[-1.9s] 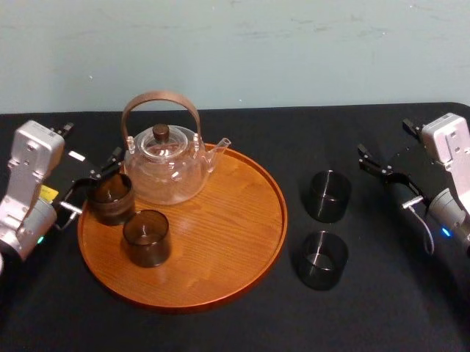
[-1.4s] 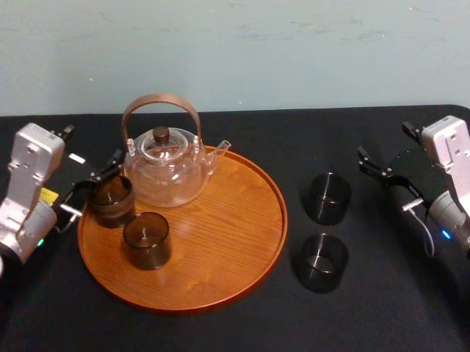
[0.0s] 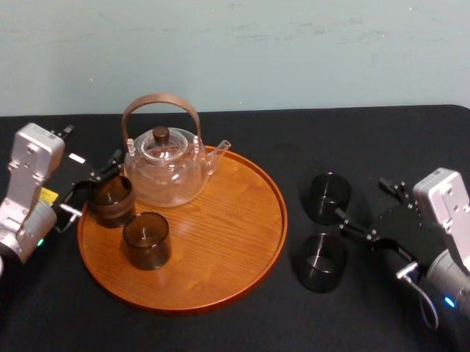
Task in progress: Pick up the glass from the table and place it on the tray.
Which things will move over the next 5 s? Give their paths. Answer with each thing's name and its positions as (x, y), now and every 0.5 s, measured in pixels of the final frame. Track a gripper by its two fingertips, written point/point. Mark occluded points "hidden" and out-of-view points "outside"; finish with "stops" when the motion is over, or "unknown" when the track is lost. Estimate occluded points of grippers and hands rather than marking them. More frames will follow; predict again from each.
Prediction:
robot's right gripper: (338, 205)/(379, 179) (317, 239)/(357, 211) (309, 252)/(348, 223) (306, 259)/(345, 231) (307, 264)/(345, 236) (311, 262)/(349, 235) (312, 264)/(350, 238) (309, 266)/(346, 241) (295, 260)/(331, 235) (294, 258)/(326, 235) (295, 258)/(327, 235)

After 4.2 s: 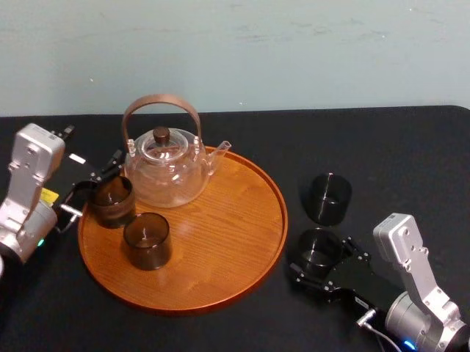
smoky glass cup: (319, 257) (319, 257) (319, 257) (305, 252) (260, 241) (226, 239) (208, 243) (208, 247) (207, 252) stops
robot's right gripper: (292, 259)/(327, 234) (295, 258)/(326, 235) (295, 258)/(327, 235) (285, 256)/(316, 230) (238, 250)/(267, 217) (194, 247)/(220, 212) (186, 254)/(212, 220) (186, 259)/(212, 226) (186, 260)/(214, 223) (187, 254)/(215, 215) (204, 250)/(235, 207)

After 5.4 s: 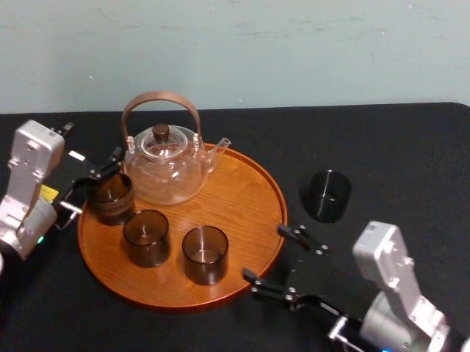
smoky glass cup: (329, 197) (329, 197) (329, 197) (329, 197) (329, 195) (328, 194) (328, 194) (328, 194) (329, 192) (329, 190) (323, 189)
robot's right gripper: (245, 265)/(279, 226) (311, 250)/(350, 221) (343, 220)/(382, 199) (333, 205)/(369, 186) (331, 197)/(365, 180) (321, 196)/(353, 178) (314, 189)/(346, 172) (309, 189)/(341, 171) (310, 188)/(342, 171) (312, 187)/(340, 172) (308, 186)/(337, 170)

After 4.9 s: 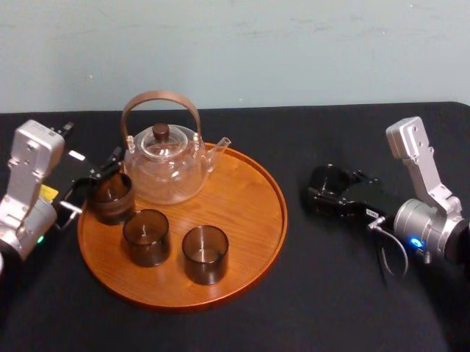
smoky glass cup: (328, 190) (303, 183) (261, 185) (246, 191) (238, 197) (231, 203) (234, 205) (234, 207) stops
robot's right gripper: (311, 187)/(340, 171) (287, 182)/(314, 163) (242, 186)/(267, 161) (215, 198)/(238, 170) (212, 205)/(236, 178) (212, 206)/(235, 179) (216, 206)/(239, 180) (215, 207)/(240, 180) (214, 205)/(240, 176) (215, 188)/(242, 156) (265, 176)/(298, 146)

